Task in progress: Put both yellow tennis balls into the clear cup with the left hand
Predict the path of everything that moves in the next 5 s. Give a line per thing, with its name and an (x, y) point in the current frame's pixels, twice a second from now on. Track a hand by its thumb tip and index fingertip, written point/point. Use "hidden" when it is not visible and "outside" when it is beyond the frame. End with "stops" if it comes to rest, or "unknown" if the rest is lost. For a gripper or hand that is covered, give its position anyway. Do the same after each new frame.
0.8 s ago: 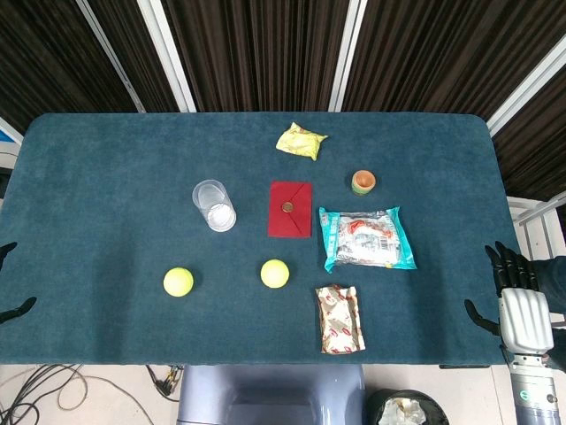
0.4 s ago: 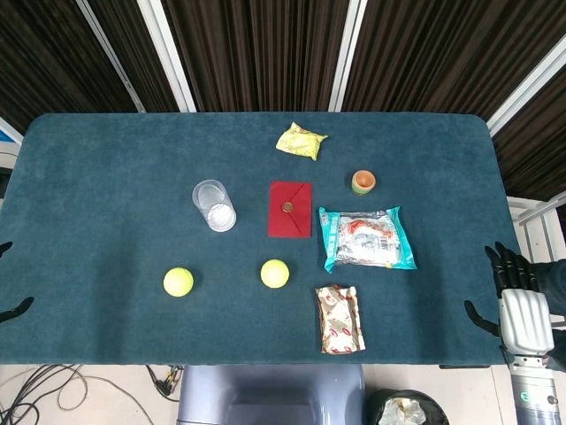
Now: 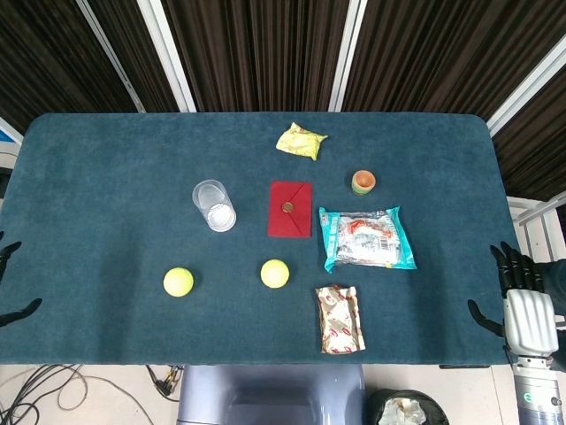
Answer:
yellow tennis ball: (178, 282) (178, 282) (178, 282) (178, 282) (175, 280) (170, 272) (171, 205) (192, 180) (206, 190) (212, 196) (221, 212)
left robot hand: (41, 300)/(20, 243) (107, 300)/(111, 244) (160, 304)/(179, 252) (177, 308)/(200, 261) (178, 302)/(195, 265) (179, 286)/(187, 263) (181, 219)/(187, 193) (202, 193)/(210, 168) (214, 205)/(225, 179) (214, 210)/(230, 174) (219, 212)/(237, 175)
right robot hand: (471, 301)/(492, 246) (474, 300)/(498, 246) (478, 299)/(504, 245) stops

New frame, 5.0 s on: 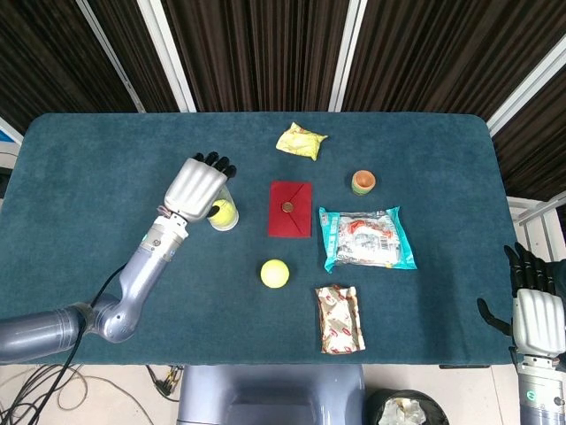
yellow tennis ball: (274, 274) (274, 274) (274, 274) (274, 274) (274, 275) (267, 238) (234, 201) (213, 187) (216, 196) (217, 202) (215, 203)
left robot hand: (218, 208)/(234, 171) (243, 265)/(269, 226) (260, 293)/(290, 255) (266, 294)/(295, 261) (272, 290)/(293, 265) (266, 254)/(284, 226) (238, 217)/(250, 187) (219, 204)/(228, 173) (215, 208)/(227, 172) (180, 221)/(192, 174) (128, 249)/(138, 195)

